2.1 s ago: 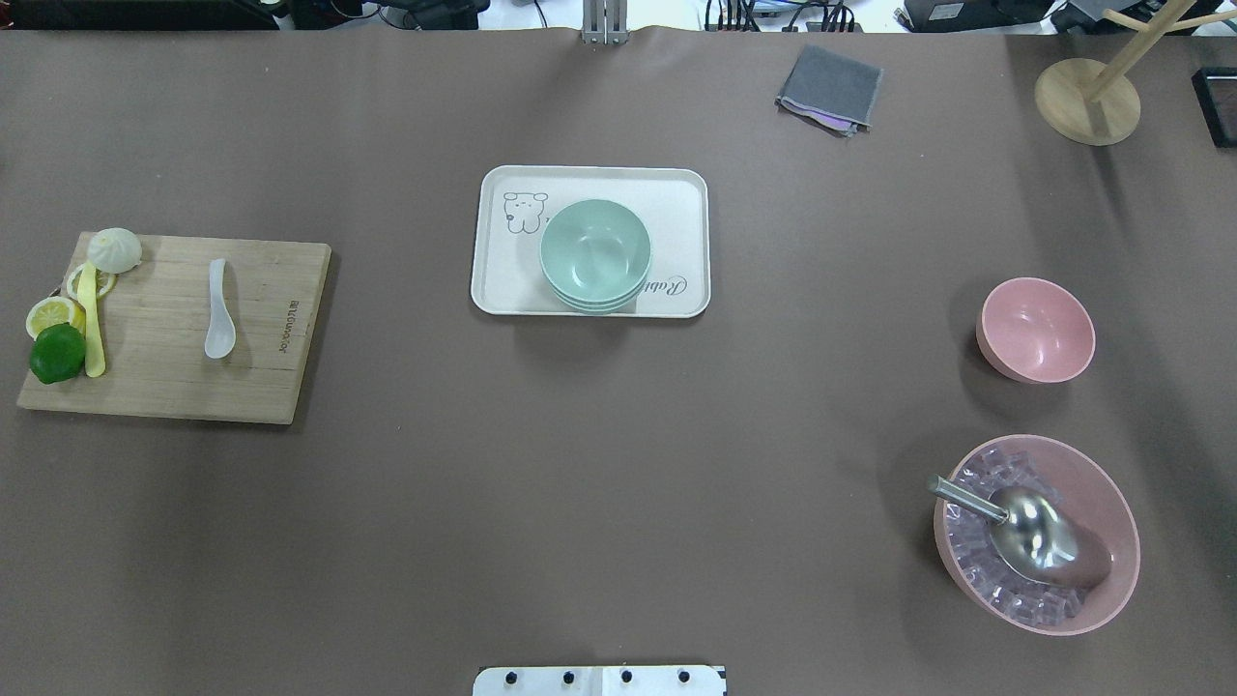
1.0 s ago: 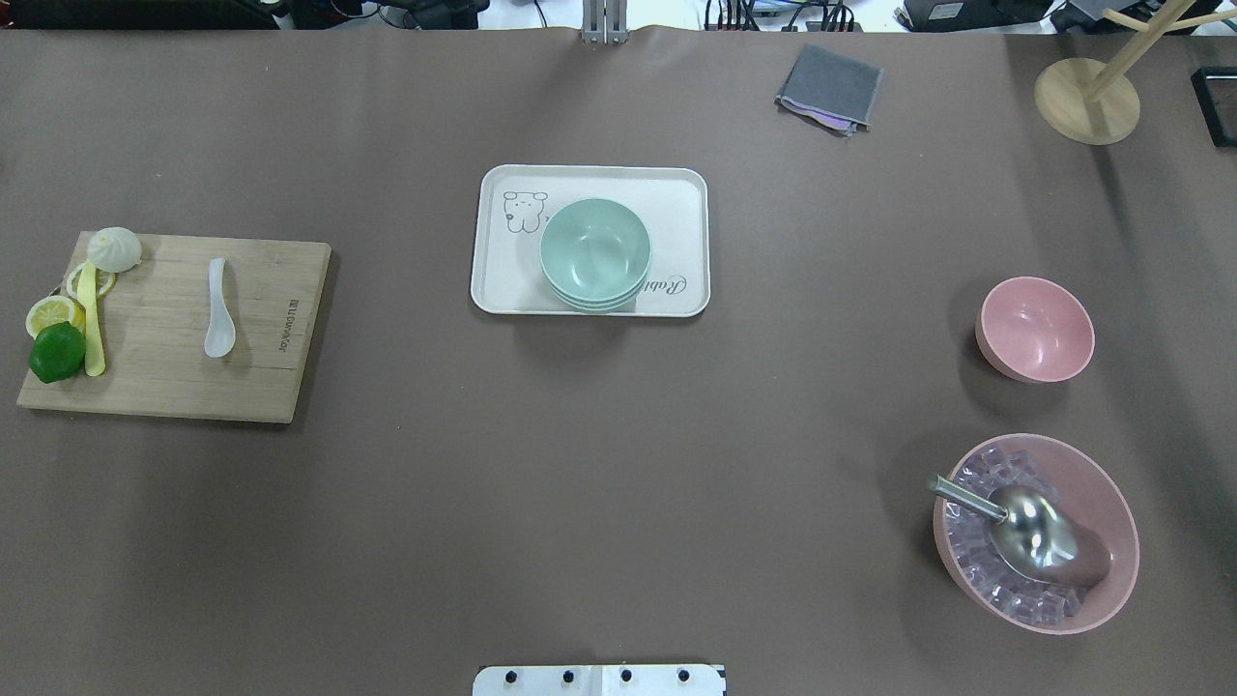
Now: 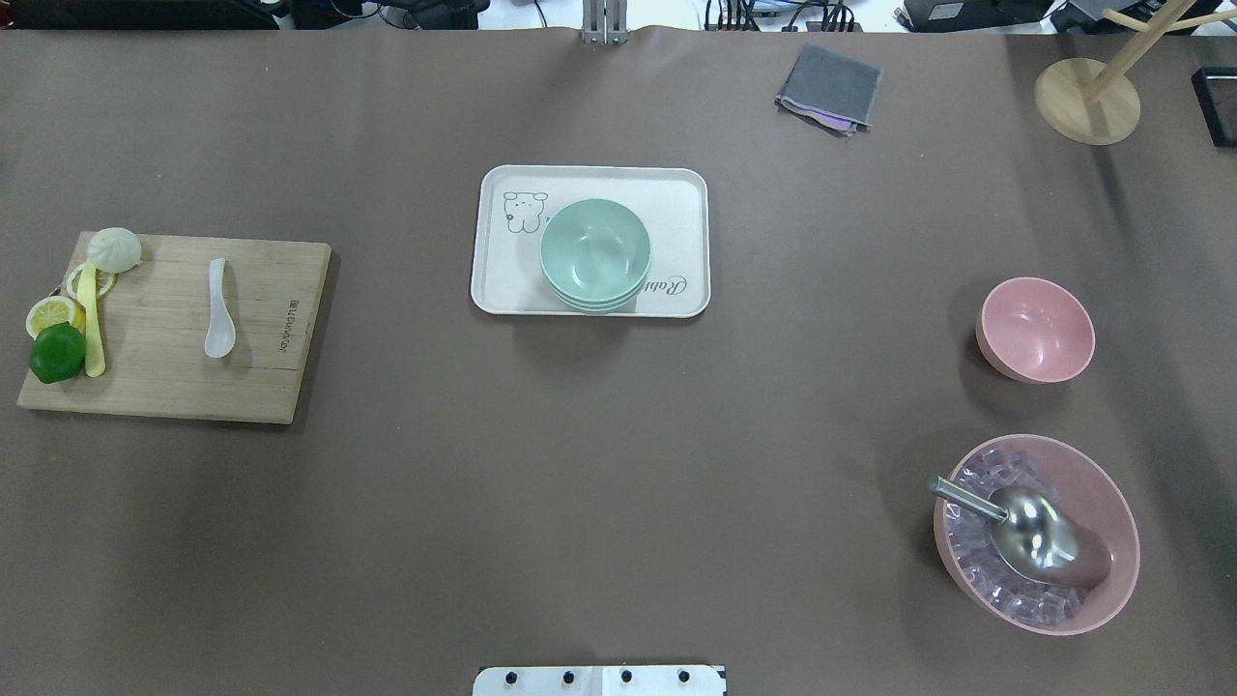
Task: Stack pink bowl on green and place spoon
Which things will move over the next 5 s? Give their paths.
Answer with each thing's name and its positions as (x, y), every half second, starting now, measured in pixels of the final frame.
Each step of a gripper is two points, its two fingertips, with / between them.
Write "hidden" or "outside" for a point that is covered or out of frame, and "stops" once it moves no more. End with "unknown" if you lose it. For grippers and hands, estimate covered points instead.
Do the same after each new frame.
small pink bowl: (1036, 331) (1036, 331) (1036, 331) (1036, 331) (1034, 331) (1003, 311) (898, 257) (739, 194) (635, 212) (597, 222) (591, 227)
robot's left gripper: outside outside outside outside outside outside outside/(18, 221) (52, 248)/(130, 227) (109, 263)/(184, 244) (131, 270)/(202, 252) (143, 279)/(209, 261)
robot's right gripper: outside (1229, 312)/outside (1123, 312)/(1185, 305) (1064, 318)/(1121, 309) (1056, 324)/(1093, 319) (1059, 317)/(1063, 316) (956, 242)/(960, 242) (791, 215)/(795, 217) (694, 237)/(698, 238) (657, 245)/(660, 247) (651, 253)/(654, 255)

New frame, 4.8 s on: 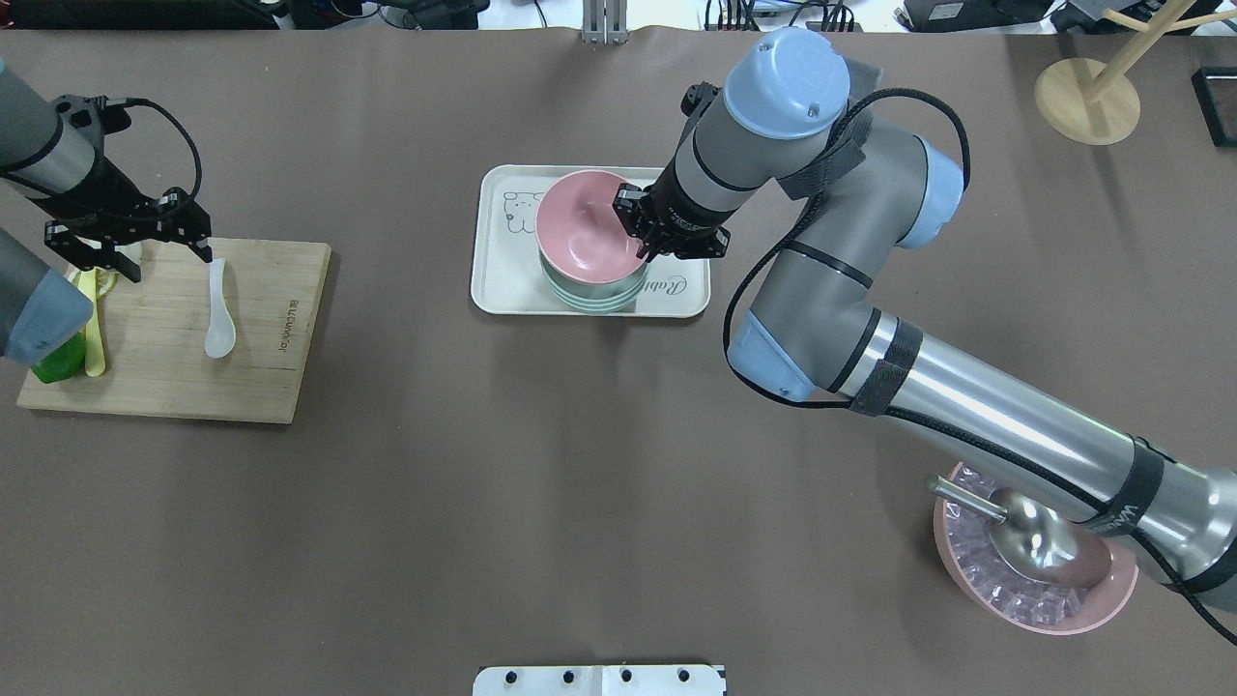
white soup spoon: (220, 313) (220, 313) (220, 313) (219, 314) (216, 317) (218, 317) (298, 286) (401, 246) (503, 206) (560, 229) (576, 246)
robot's left gripper: (139, 276)/(207, 258) (150, 283)/(211, 267) (175, 296)/(227, 281) (194, 301)/(229, 290) (208, 300)/(229, 294) (208, 302)/(229, 295) (215, 300)/(228, 296) (320, 242)/(332, 235) (482, 185)/(494, 177) (539, 182)/(551, 173) (502, 193)/(561, 151)
robot's right gripper: (652, 251)/(655, 252) (651, 254)/(654, 255) (651, 256)/(655, 258) (641, 252)/(670, 264) (628, 238)/(695, 267) (632, 240)/(700, 270) (639, 239)/(707, 270) (725, 212)/(792, 248) (884, 185)/(949, 215) (928, 182)/(992, 211) (932, 179)/(996, 208)

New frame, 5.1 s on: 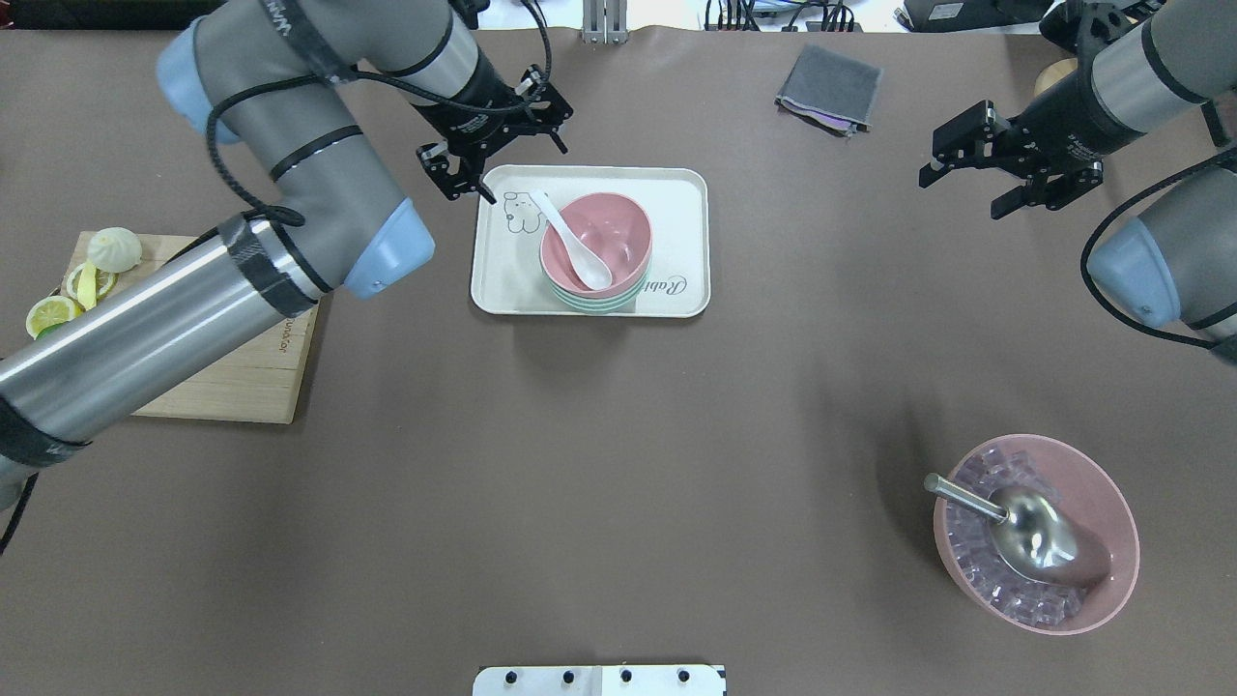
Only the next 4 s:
robot's left gripper: (482, 195)/(546, 150) (250, 207)/(322, 175) outside/(40, 222) outside outside outside outside outside outside
robot's right gripper: (936, 177)/(1001, 206) (1063, 178)/(1128, 194) (1225, 200)/outside outside outside stops

